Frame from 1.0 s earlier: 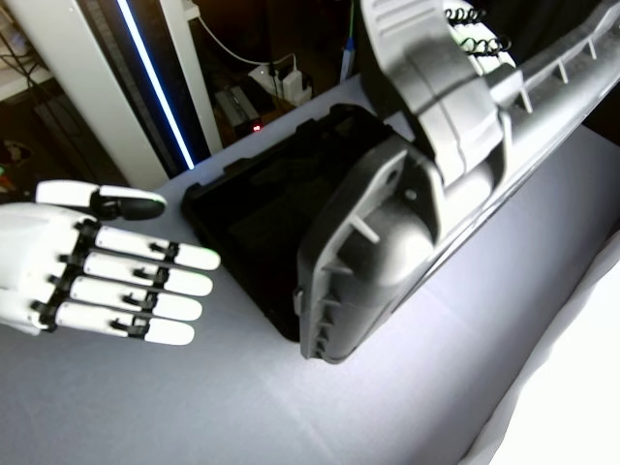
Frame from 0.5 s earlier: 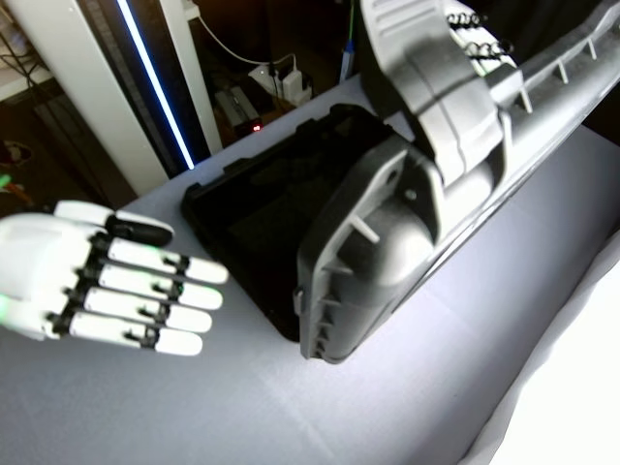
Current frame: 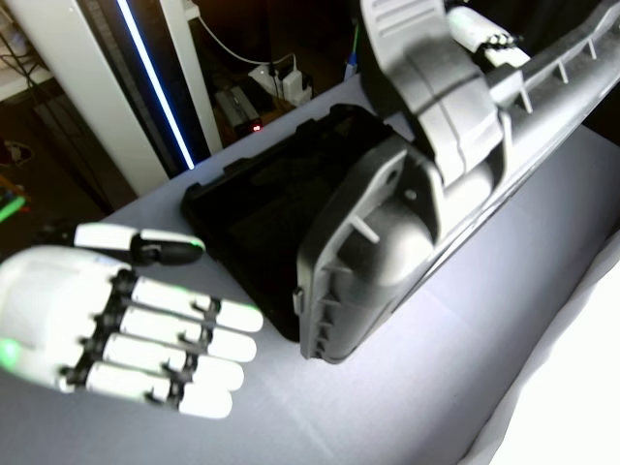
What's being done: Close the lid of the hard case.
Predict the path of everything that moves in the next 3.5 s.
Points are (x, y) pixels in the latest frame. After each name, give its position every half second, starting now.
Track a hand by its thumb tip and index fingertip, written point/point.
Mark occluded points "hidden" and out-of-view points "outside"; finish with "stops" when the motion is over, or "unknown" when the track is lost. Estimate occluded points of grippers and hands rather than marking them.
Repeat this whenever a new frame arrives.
black hard case lid: (444, 184) (444, 184) (444, 184) (441, 179) (438, 172) (406, 151) (369, 160) (331, 177)
left robot hand: (203, 250)/(262, 320) (222, 289)/(287, 367) (257, 301)/(336, 387) (276, 298)/(361, 377) (291, 291)/(381, 359) (284, 268)/(386, 321) (244, 246)/(333, 291) (196, 224)/(265, 262)
right robot hand: (441, 76)/(513, 102) (455, 83)/(544, 124) (470, 83)/(569, 142) (469, 80)/(581, 144) (465, 76)/(590, 143) (473, 59)/(575, 117) (444, 49)/(528, 100) (406, 40)/(474, 85)

